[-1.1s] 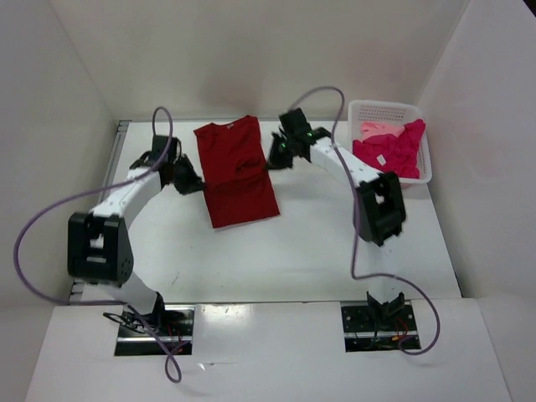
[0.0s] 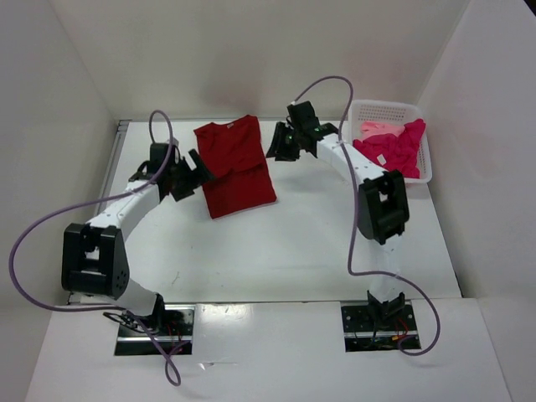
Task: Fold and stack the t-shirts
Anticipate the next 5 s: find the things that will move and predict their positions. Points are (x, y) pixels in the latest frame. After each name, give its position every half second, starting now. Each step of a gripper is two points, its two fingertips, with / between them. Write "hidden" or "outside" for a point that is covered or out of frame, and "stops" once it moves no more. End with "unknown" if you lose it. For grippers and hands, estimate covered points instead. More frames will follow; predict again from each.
dark red t-shirt: (235, 167) (235, 167) (238, 170) (263, 202) stops
robot's left gripper: (194, 191)/(214, 178) (205, 219)/(221, 208) (214, 214)/(216, 212) (205, 231)/(211, 228) (228, 230)/(230, 229) (235, 239)/(238, 238) (234, 244)/(237, 243) (229, 245)/(233, 243) (229, 241)/(233, 239) (231, 243)/(235, 241) (227, 245)/(231, 243)
robot's right gripper: (267, 156)/(275, 158) (272, 196)/(282, 199) (276, 208)/(276, 208) (285, 244)/(291, 246) (265, 221)/(265, 221) (252, 222)/(252, 222) (250, 211)/(250, 211) (257, 206)/(257, 206) (260, 215)/(260, 215) (261, 194)/(261, 194) (259, 199)/(259, 199)

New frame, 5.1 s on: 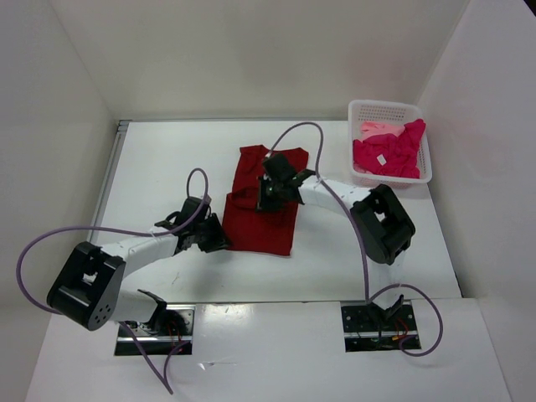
dark red t-shirt: (263, 202) (263, 202) (263, 202) (263, 202) (263, 202) (264, 202) (267, 203) (267, 192) stops
robot's left gripper: (226, 246)/(231, 244) (225, 248)/(230, 246) (221, 249)/(228, 246) (212, 247)/(222, 242) (220, 246)/(224, 244) (220, 245)/(220, 245) (220, 223)/(220, 223) (235, 161)/(235, 161) (240, 150)/(248, 147) (257, 173)/(261, 172) (250, 198)/(253, 197)
robot's right gripper: (255, 210)/(255, 210) (254, 208)/(254, 208) (268, 183)/(268, 183) (287, 226)/(295, 230) (279, 254)/(289, 258) (285, 253)/(285, 253) (294, 233)/(294, 233) (304, 171)/(304, 171) (308, 171)/(308, 172) (297, 168)/(297, 168) (283, 201)/(283, 201)

